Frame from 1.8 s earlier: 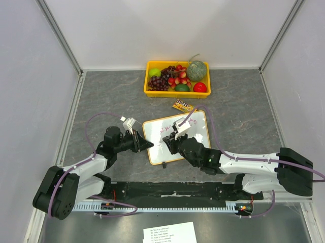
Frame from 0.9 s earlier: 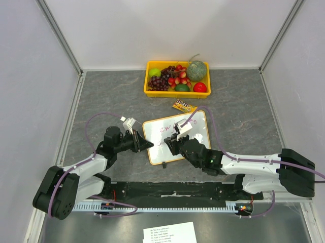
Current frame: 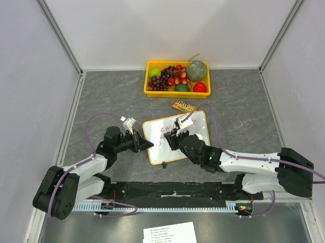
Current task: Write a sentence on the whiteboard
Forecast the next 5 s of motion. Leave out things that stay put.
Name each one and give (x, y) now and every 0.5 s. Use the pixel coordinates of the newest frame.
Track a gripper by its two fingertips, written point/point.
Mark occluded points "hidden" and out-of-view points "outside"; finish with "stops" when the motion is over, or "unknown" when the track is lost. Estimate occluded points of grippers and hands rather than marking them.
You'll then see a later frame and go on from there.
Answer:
magenta marker: (170, 133) (171, 136) (171, 136) (171, 133) (172, 135) (174, 135) (177, 132) (181, 131) (182, 131) (183, 128) (185, 128)
robot's left gripper: (152, 144)/(153, 144) (152, 144)/(153, 144) (152, 144)/(153, 144) (152, 144)/(153, 144) (152, 144)/(153, 145) (152, 144)/(153, 144) (151, 144)/(153, 144) (139, 133)/(149, 136) (168, 133)/(174, 142) (175, 142)/(175, 142) (175, 144)/(175, 144)
robot's right gripper: (166, 133)/(167, 133) (168, 137)/(168, 136) (168, 136)/(168, 135) (168, 133)/(168, 132) (169, 135)/(170, 134) (170, 137)/(171, 136) (171, 134)/(172, 133) (178, 128)/(178, 128) (177, 132)/(177, 132) (174, 135)/(180, 128) (172, 139)/(175, 132)

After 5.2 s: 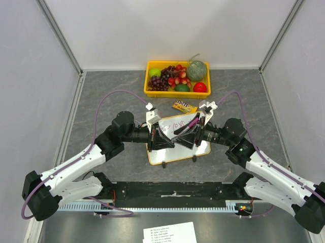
yellow-framed whiteboard: (176, 138) (176, 138) (176, 138) (176, 138) (176, 138) (179, 135) (188, 127) (195, 120) stops
magenta marker: (185, 129) (184, 130) (184, 131) (187, 131) (195, 129) (198, 127) (199, 123) (200, 119) (202, 116) (194, 118) (193, 116)
robot's left gripper: (174, 145)/(174, 145) (174, 145)/(174, 145) (173, 145)/(173, 145) (166, 143)/(172, 151) (156, 168)/(166, 172) (165, 164)/(170, 165) (172, 154)/(176, 154) (178, 144)/(183, 145) (174, 145)/(184, 149) (160, 129)/(168, 129) (169, 128)/(174, 129)
robot's right gripper: (172, 139)/(174, 132) (172, 138)/(173, 135) (173, 137)/(173, 137) (182, 132)/(182, 132) (190, 130)/(190, 129) (192, 129)/(192, 129) (194, 123)/(194, 123) (195, 122)/(195, 122) (198, 117)/(198, 117) (189, 119)/(189, 119) (189, 117)/(190, 117)

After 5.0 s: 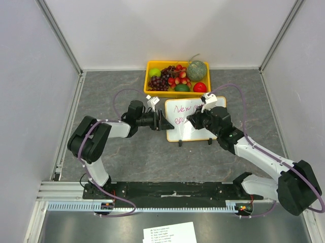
robot's right gripper: (189, 116)/(189, 116) (190, 109)/(191, 109) (188, 113)/(189, 113) (190, 112)/(191, 112) (190, 112)/(190, 112) (190, 111)/(190, 110) (189, 110)/(190, 110) (189, 113)/(189, 113) (188, 117)/(188, 117) (187, 118)/(188, 118) (188, 114)/(188, 114)

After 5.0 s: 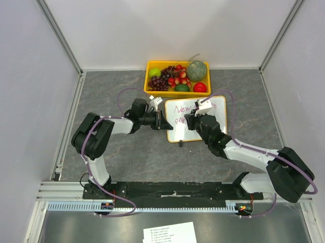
yellow-framed whiteboard: (196, 119) (196, 119) (196, 119) (196, 119) (196, 119) (196, 119) (196, 119) (198, 127) (199, 141) stops
magenta marker: (190, 114) (191, 113) (192, 114) (194, 114) (206, 111) (209, 114) (211, 115) (211, 118) (212, 122) (212, 125) (208, 129)
robot's left gripper: (172, 129)/(172, 129) (172, 129)/(172, 129) (172, 129)/(172, 129) (172, 129)/(172, 129) (164, 130)/(171, 130) (173, 148)/(183, 152) (180, 145)/(183, 145) (179, 152)/(179, 152) (181, 170)/(187, 171) (173, 170)/(185, 174) (160, 145)/(169, 144)
robot's right gripper: (187, 114)/(188, 114) (190, 114)/(190, 114) (189, 115)/(190, 115) (187, 116)/(187, 116) (201, 110)/(201, 110) (205, 115)/(205, 115) (207, 116)/(207, 116) (205, 118)/(205, 118) (205, 121)/(206, 121) (206, 125)/(207, 125) (204, 128)/(204, 128)

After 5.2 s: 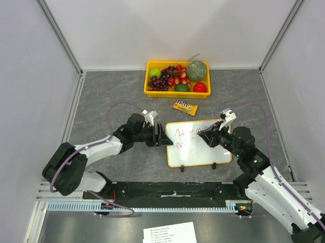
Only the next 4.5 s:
yellow-framed whiteboard: (199, 143) (199, 143) (196, 140) (194, 138) stops
magenta marker: (206, 130) (199, 136) (198, 133) (196, 130) (196, 130) (196, 131) stops
robot's left gripper: (165, 144)/(173, 143) (175, 144)/(176, 144) (174, 141)/(174, 141) stops
robot's right gripper: (199, 132)/(199, 132) (193, 138)/(194, 138) (194, 134)/(194, 134) (190, 130)/(190, 130) (190, 131)/(191, 131) (191, 132)/(191, 131) (190, 131)/(191, 131) (191, 132)/(191, 131) stops

